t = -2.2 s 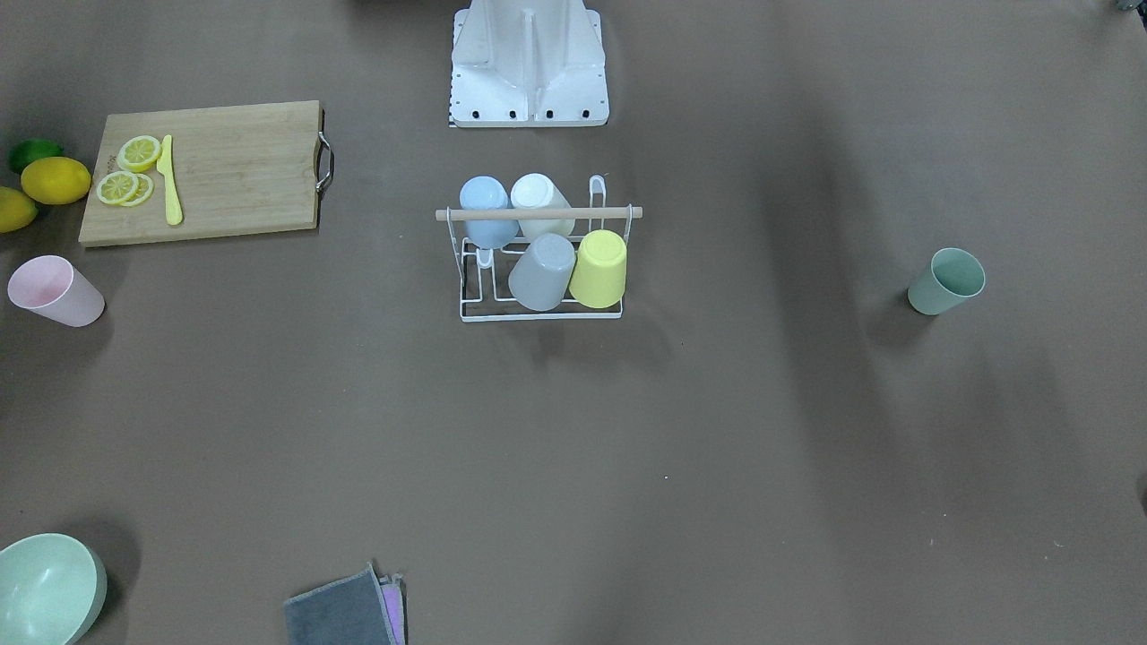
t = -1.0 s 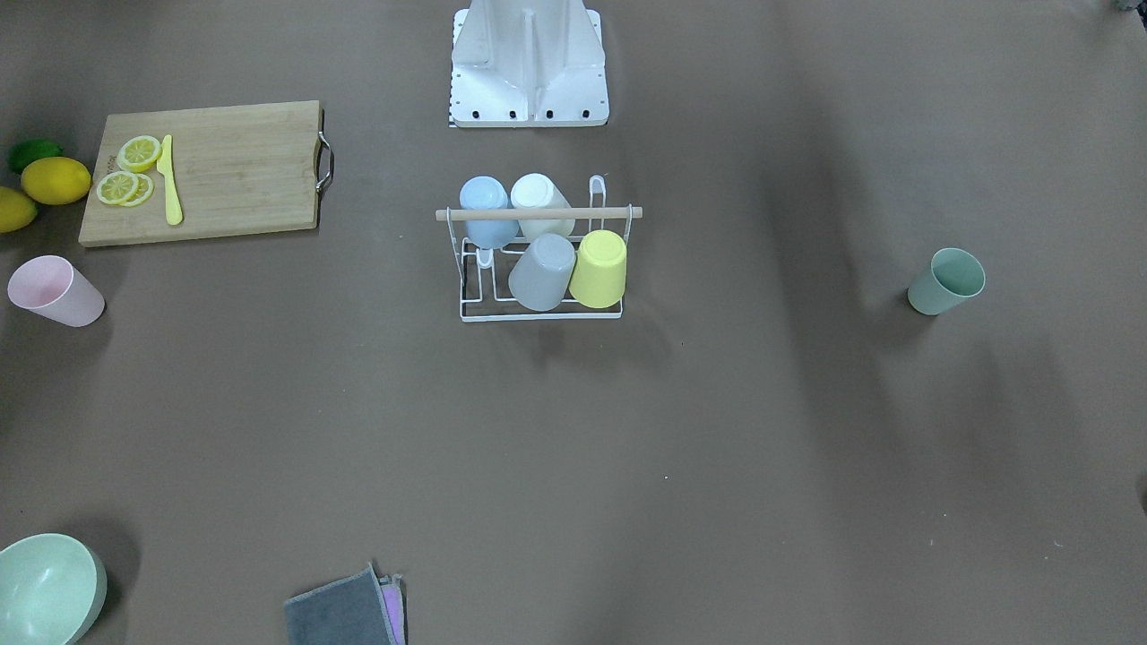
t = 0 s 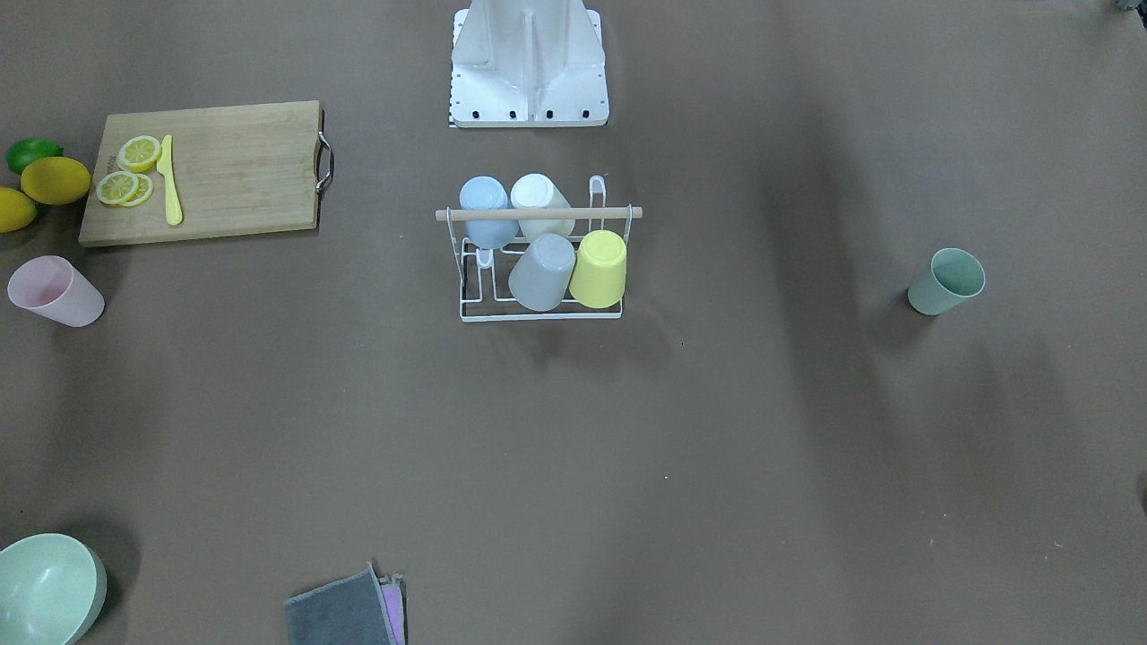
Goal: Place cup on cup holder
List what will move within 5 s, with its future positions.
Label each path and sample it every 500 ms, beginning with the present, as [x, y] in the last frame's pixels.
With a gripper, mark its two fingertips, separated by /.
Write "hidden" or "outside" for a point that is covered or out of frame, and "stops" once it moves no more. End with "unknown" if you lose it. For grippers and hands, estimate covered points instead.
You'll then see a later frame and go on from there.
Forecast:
robot's left gripper: outside outside outside/[1116, 300] [1104, 321]/[1030, 313] [1038, 318]/[967, 311] [1004, 305]/[940, 297] [994, 305]/[933, 298] [977, 304]/[919, 300] [969, 300]/[912, 297] stops
robot's right gripper: outside [14, 305]/outside [38, 322]/outside [47, 340]/outside [65, 348]/outside [70, 334]/outside [82, 324]/[12, 333] [89, 310]/[20, 319] [95, 302]/[26, 310] [100, 296]/[32, 303] [103, 291]/[40, 297]

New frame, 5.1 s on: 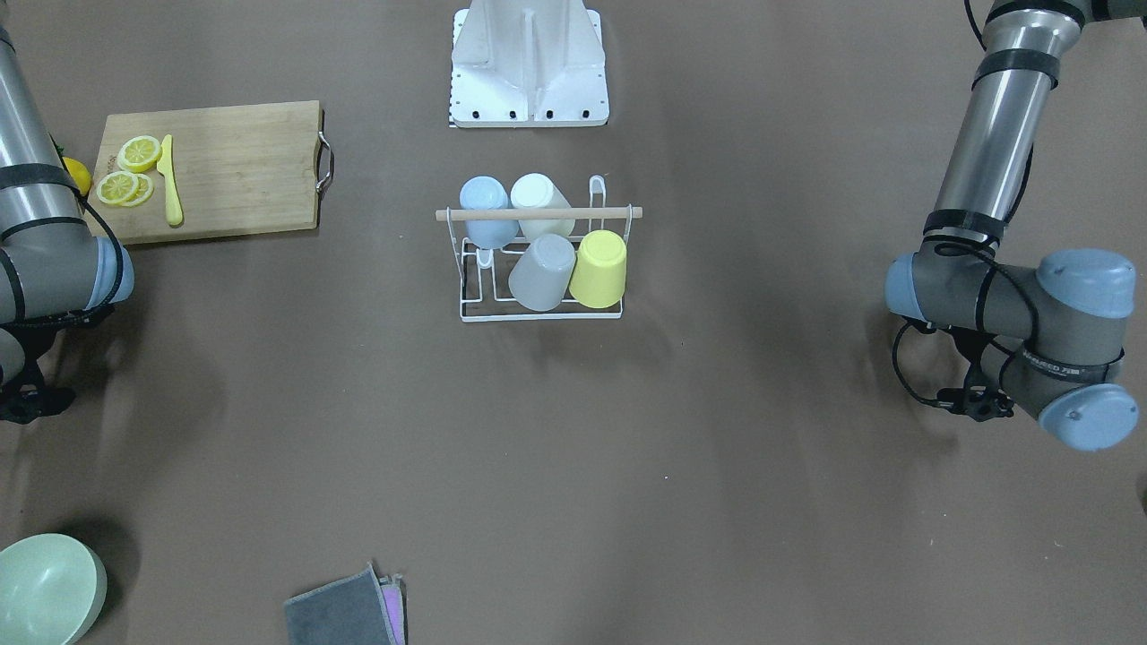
pink cup: hidden hidden hidden hidden [79, 296] [133, 287] [162, 277] [157, 262] [174, 253] [218, 253] [261, 253]
mint green cup: hidden hidden hidden hidden hidden [1072, 263] [1078, 262] [1089, 258] stops
robot's left gripper: [965, 296]/[911, 292] [961, 291]/[910, 287] [955, 285]/[914, 281] [960, 259]/[919, 257] [1000, 264]/[954, 258] [1069, 272]/[1015, 261] [1096, 275]/[1039, 264] [1108, 270]/[1051, 258] stops
robot's right gripper: [103, 290]/[41, 295] [100, 288]/[50, 293] [74, 301]/[24, 307] [70, 309]/[21, 319] [136, 297]/[96, 313] [182, 281]/[153, 310] [198, 266]/[185, 305] [194, 244]/[203, 293] [158, 199]/[190, 264] [203, 202]/[236, 267] [276, 214]/[300, 272]

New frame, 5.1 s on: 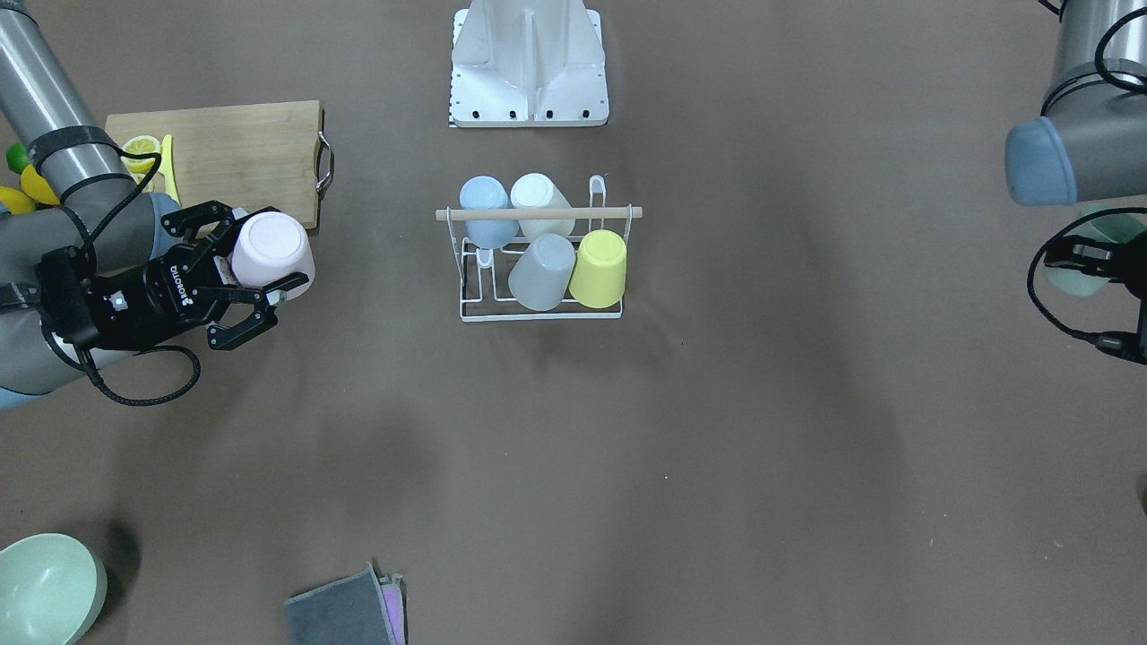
pink cup: [269, 253] [334, 252] [398, 251] [449, 249] [474, 239] [481, 235] [486, 231] [487, 241] [486, 257] [486, 271] [486, 271]
mint green cup: [1093, 254] [1095, 251] [1097, 247] [1097, 247] [1097, 247] [1095, 248] [1094, 249] [1092, 249] [1090, 248] [1082, 251] [1052, 268]
robot's left gripper: [1110, 270]/[1054, 257] [1114, 270]/[1058, 256] [1115, 263]/[1060, 250] [1115, 263]/[1060, 249] [1115, 263]/[1060, 249] [1115, 263]/[1060, 249] [1111, 263]/[1056, 250] [1110, 265]/[1056, 251] [1110, 268]/[1055, 254] [1107, 263]/[1051, 246] [1082, 284]/[1025, 258]
robot's right gripper: [284, 213]/[308, 271] [350, 210]/[375, 264] [408, 210]/[437, 261] [458, 212]/[487, 258] [480, 203]/[509, 245] [491, 195]/[521, 236] [492, 193]/[521, 232] [486, 192]/[519, 238] [467, 202]/[505, 260] [430, 218]/[469, 285] [348, 234]/[389, 302]

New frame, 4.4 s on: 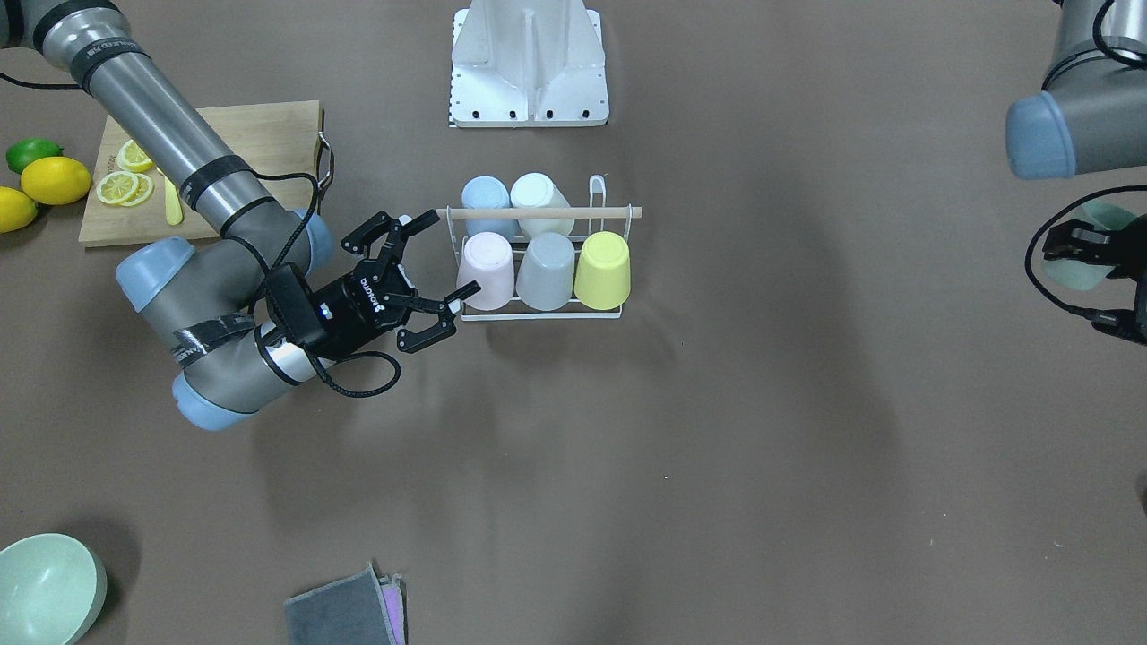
mint green cup: [1088, 247] [1058, 265] [1003, 268] [901, 245] [799, 221] [737, 189] [681, 156] [639, 136] [616, 146] [598, 154] [592, 154]
robot's left gripper: [1109, 266]/[1053, 250] [1090, 275]/[1034, 250] [1020, 309]/[964, 280] [932, 296]/[879, 261] [818, 264]/[771, 221] [705, 209]/[662, 163] [672, 176]/[629, 136] [650, 151]/[606, 120] [627, 163]/[585, 133] [607, 175]/[566, 147] [600, 176]/[560, 148]
robot's right gripper: [440, 215]/[478, 279] [368, 231]/[409, 301] [278, 253]/[312, 304] [231, 260]/[234, 289] [208, 263]/[182, 284] [138, 288]/[84, 313] [62, 313]/outside [15, 298]/outside outside outside outside

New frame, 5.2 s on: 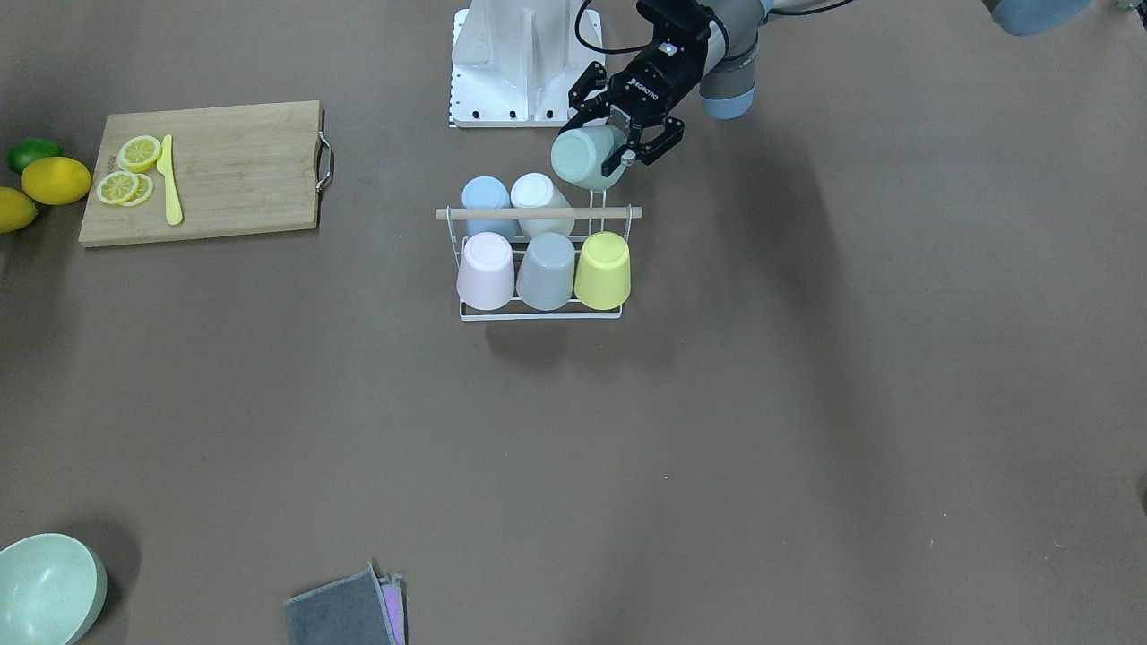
mint green cup: [590, 154] [591, 158] [593, 162] [595, 167] [596, 179] [596, 192] [597, 202] stops
robot's left gripper: [599, 176]/[560, 147] [603, 179]/[563, 149] [604, 181]/[565, 152] [606, 183]/[567, 154] [606, 180]/[568, 151] [621, 180]/[570, 141] [626, 179]/[572, 137] [649, 179]/[583, 137] [743, 307]/[668, 267] [943, 377]/[854, 340] [1042, 305]/[961, 287]

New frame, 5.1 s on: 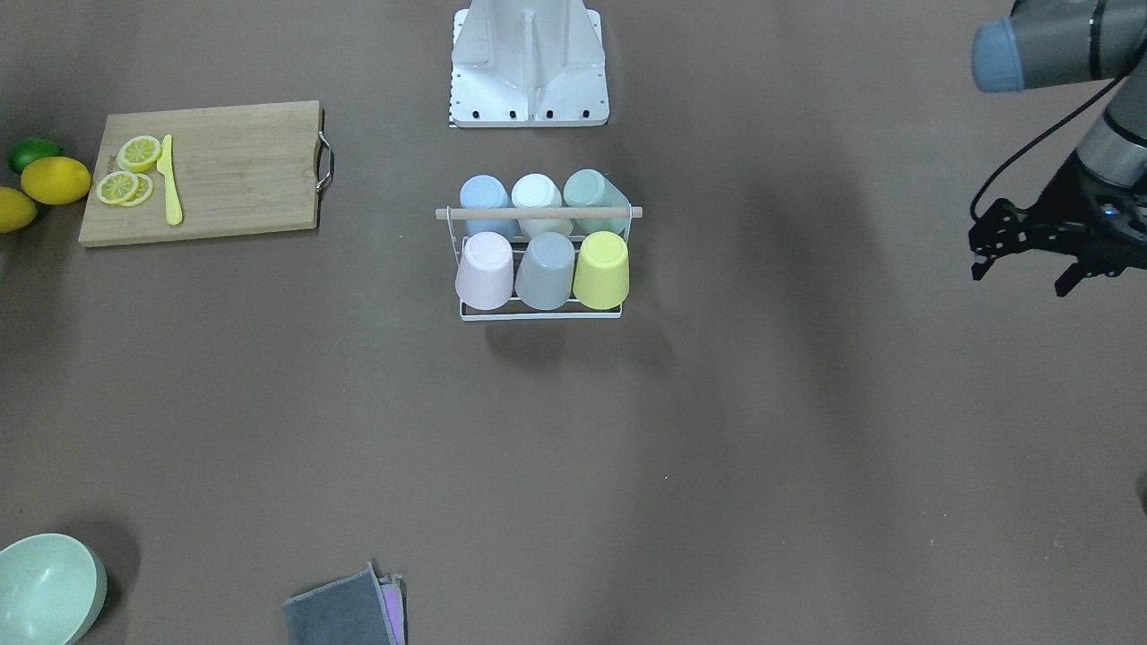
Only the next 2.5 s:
robot's left gripper: [1057, 290]/[979, 276] outside/[1086, 236] outside/[1144, 210] outside stops

